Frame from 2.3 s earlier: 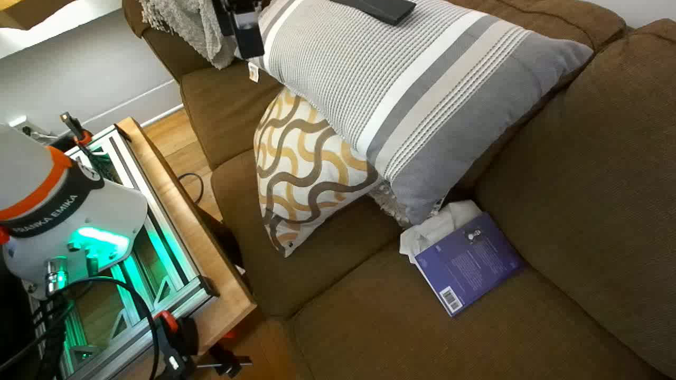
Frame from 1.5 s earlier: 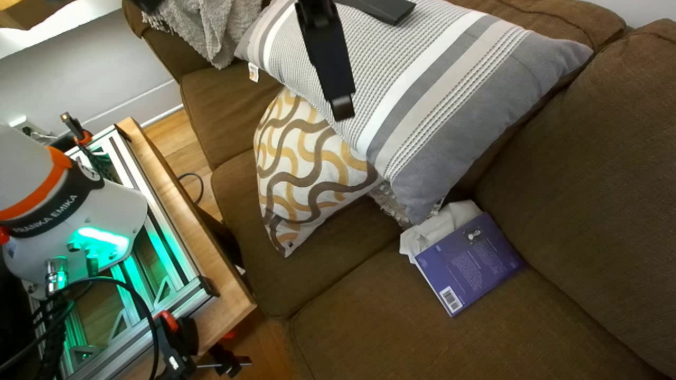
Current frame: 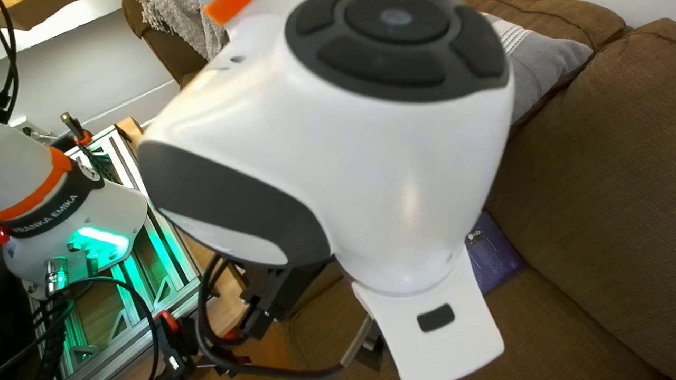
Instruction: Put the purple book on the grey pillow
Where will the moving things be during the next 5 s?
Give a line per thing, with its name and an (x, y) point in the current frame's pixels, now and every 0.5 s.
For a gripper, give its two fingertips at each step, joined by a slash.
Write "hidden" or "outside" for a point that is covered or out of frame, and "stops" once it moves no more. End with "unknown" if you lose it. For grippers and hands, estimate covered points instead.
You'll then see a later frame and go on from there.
gripper: (381, 340)/(402, 275) (401, 333)/(435, 286) (374, 341)/(405, 303) (384, 332)/(415, 296) (398, 320)/(428, 291) (402, 311)/(432, 286) (410, 299)/(439, 274) (422, 295)/(450, 271) (425, 294)/(451, 272) (443, 278)/(468, 260) (460, 265)/(469, 258)

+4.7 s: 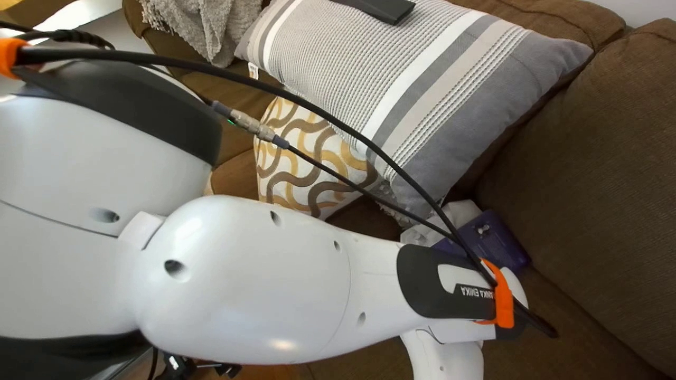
purple book: (476, 262) (477, 263) (476, 255) (490, 264) (473, 273) (468, 269) (465, 268) (441, 215) (434, 166) (431, 118) (442, 29)
gripper: (451, 271)/(468, 258) (472, 260)/(475, 257) (470, 250)/(473, 247) (470, 260)/(473, 257) (443, 271)/(444, 266) (426, 267)/(426, 262) (412, 264)/(410, 257) (392, 220)/(388, 213) (313, 179)/(305, 171) (365, 168)/(360, 162) (432, 56)/(425, 50)

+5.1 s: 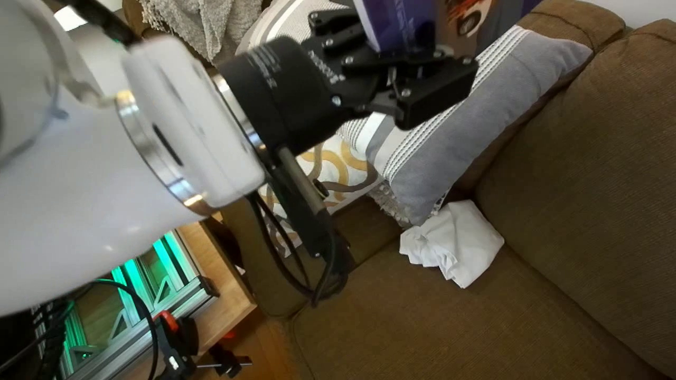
gripper: (451, 14)/(442, 9) (438, 12)/(429, 9) outside outside outside outside outside outside outside outside outside

